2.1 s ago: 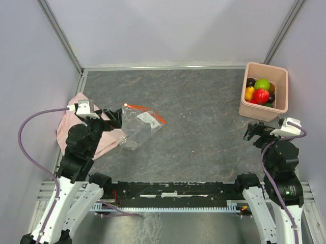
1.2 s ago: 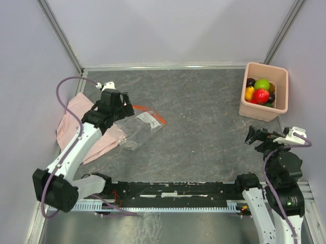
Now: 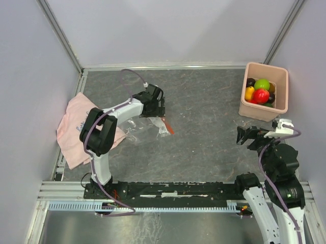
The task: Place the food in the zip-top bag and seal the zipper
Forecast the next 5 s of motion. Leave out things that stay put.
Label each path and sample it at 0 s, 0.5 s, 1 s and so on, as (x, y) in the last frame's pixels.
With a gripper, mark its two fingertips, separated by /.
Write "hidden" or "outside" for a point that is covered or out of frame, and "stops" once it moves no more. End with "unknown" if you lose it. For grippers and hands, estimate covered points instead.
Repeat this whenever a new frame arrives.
clear zip-top bag with orange zipper: (146, 125) (153, 135) (151, 137) (151, 136) (151, 136) (150, 136) (152, 134) (161, 127) (169, 119) (167, 116) (166, 116)
robot's left gripper: (148, 116)/(162, 116) (160, 126)/(173, 130) (145, 126)/(160, 128) (135, 137)/(149, 136) (136, 137)/(150, 137) (138, 137)/(151, 137) (141, 133)/(155, 132) (148, 118)/(162, 116) (157, 114)/(169, 111) (159, 119)/(169, 116) (155, 120)/(161, 118)
robot's right gripper: (238, 126)/(258, 127) (218, 127)/(234, 127) (198, 125)/(210, 126) (183, 130)/(191, 130) (174, 133)/(180, 133) (167, 134)/(171, 134) (169, 130)/(169, 130) (178, 124)/(178, 124) (178, 120)/(178, 120) stops

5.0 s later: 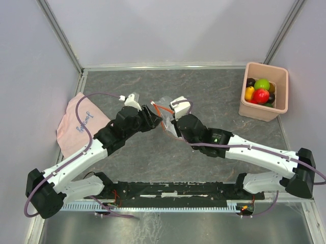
clear zip-top bag with orange zipper: (166, 116) (163, 117) (161, 116) (160, 115) (159, 116) (155, 110) (155, 110) (158, 114) stops
robot's left gripper: (155, 120)/(161, 118) (158, 124)/(166, 121) (159, 125)/(159, 124) (151, 120)/(151, 120) (152, 120)/(152, 120) (142, 117)/(142, 117) (142, 113)/(142, 113) (147, 116)/(147, 116) (150, 118)/(150, 118) (147, 119)/(151, 119) (143, 112)/(143, 112)
robot's right gripper: (176, 120)/(176, 120) (171, 121)/(171, 121) (173, 120)/(173, 120) (177, 119)/(182, 117) (166, 117)/(176, 112) (175, 110)/(175, 110) (169, 116)/(176, 114) (166, 112)/(177, 108) (170, 108)/(170, 108) (171, 110)/(171, 110) (175, 114)/(175, 114)

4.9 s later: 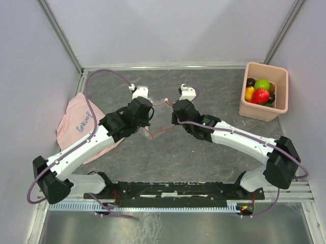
clear zip-top bag with orange zipper: (158, 115) (156, 113) (154, 110) (151, 108) stops
large red apple: (261, 96) (261, 96) (261, 96) (261, 96) hidden hidden hidden (243, 116) stops
bright green apple: (262, 85) (262, 85) (262, 85) (262, 85) hidden hidden hidden hidden (243, 104) stops
pink plastic bin: (264, 91) (264, 91) (264, 91) (264, 91) (264, 91) (260, 96) (254, 104) (248, 110) stops
yellow fruit: (250, 94) (250, 94) (250, 94) (250, 94) (250, 94) hidden hidden (233, 113) stops
small red fruit: (252, 102) (252, 102) (252, 102) hidden (252, 102) hidden hidden (236, 125) stops
dark green avocado: (266, 106) (266, 106) (266, 106) (266, 106) hidden hidden hidden (251, 127) stops
robot's left gripper: (145, 116)/(145, 116) (144, 107)/(144, 107) (143, 107)/(143, 107) (140, 108)/(140, 108) stops
robot's right gripper: (174, 113)/(174, 113) (173, 115)/(177, 115) (173, 112)/(185, 110) (210, 92)/(227, 93) (235, 88)/(251, 93) (227, 98)/(243, 102) (217, 117)/(232, 119) (220, 119)/(238, 119) (239, 106)/(256, 112) (241, 109)/(256, 116) (237, 113)/(250, 120)

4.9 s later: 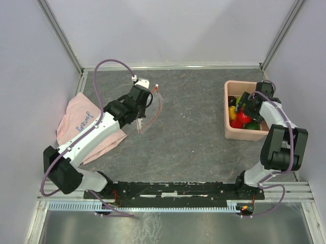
clear zip-top bag with orange zipper: (150, 109) (151, 109) (152, 109) (153, 110) (153, 110) (153, 110) (152, 110) (145, 113) (144, 113) (143, 114) (150, 113)
large red apple: (244, 115) (245, 114) (248, 107) (213, 99) (176, 101) (158, 100) (157, 97) (157, 107) (159, 108) (168, 110) (165, 106)
robot's left gripper: (139, 110)/(139, 110) (140, 110)/(140, 110) (141, 110)/(141, 110) (143, 111)/(143, 111) (145, 112)/(145, 112) (146, 112)/(146, 112) (145, 111)/(145, 111) (147, 112)/(147, 112) (150, 112)/(150, 112) stops
robot's right gripper: (237, 112)/(251, 120) (239, 112)/(252, 118) (240, 103)/(254, 110) (210, 99)/(223, 101) (166, 103)/(177, 101) (152, 105)/(162, 102) (150, 101)/(160, 98) (152, 111)/(163, 108) (154, 112)/(166, 108) (163, 112)/(177, 109) (158, 111)/(171, 107)

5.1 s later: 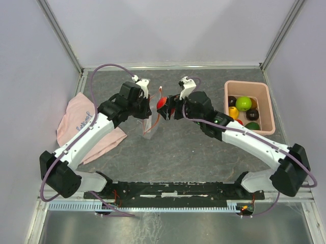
clear zip-top bag with orange zipper: (151, 113) (152, 113) (147, 115) (143, 117) (142, 117) (146, 114) (152, 113) (157, 118) (157, 118) (160, 112) (159, 113)
large red apple: (165, 106) (161, 101) (160, 105) (160, 113) (159, 119) (162, 123) (166, 125) (162, 127) (161, 128) (161, 123) (161, 124)
robot's left gripper: (151, 113)/(151, 113) (152, 114)/(152, 114) (152, 114)/(152, 114) (153, 114)/(153, 114) (154, 115)/(154, 115) (163, 118)/(163, 118) (165, 119)/(165, 119) (163, 117)/(163, 117) (162, 117)/(162, 117) (153, 112)/(153, 112) (145, 111)/(145, 111)
robot's right gripper: (159, 110)/(172, 105) (156, 104)/(168, 101) (153, 110)/(164, 107) (153, 119)/(164, 115) (152, 123)/(162, 116) (151, 128)/(161, 118) (160, 124)/(173, 114) (170, 120)/(185, 112) (171, 115)/(181, 111) (178, 98)/(178, 98) (172, 99)/(172, 99)

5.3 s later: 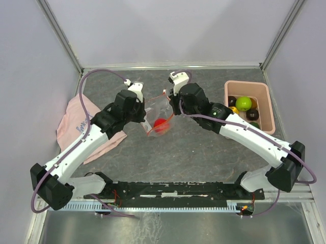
large red apple: (161, 126) (150, 126) (152, 124) stops
bright green apple: (243, 104) (243, 104) (243, 104) (243, 104) (243, 104) (243, 104) (243, 104) (243, 104) (242, 104) (232, 99) (222, 95)
robot's right gripper: (171, 101)/(171, 101) (171, 107)/(172, 107) (171, 104)/(171, 104) (171, 104)/(172, 104) (171, 107)/(182, 102) (213, 96)/(230, 95) (240, 96)/(257, 101) (238, 99)/(253, 106) (237, 101)/(250, 108) (241, 95)/(255, 101) (218, 94)/(234, 96)

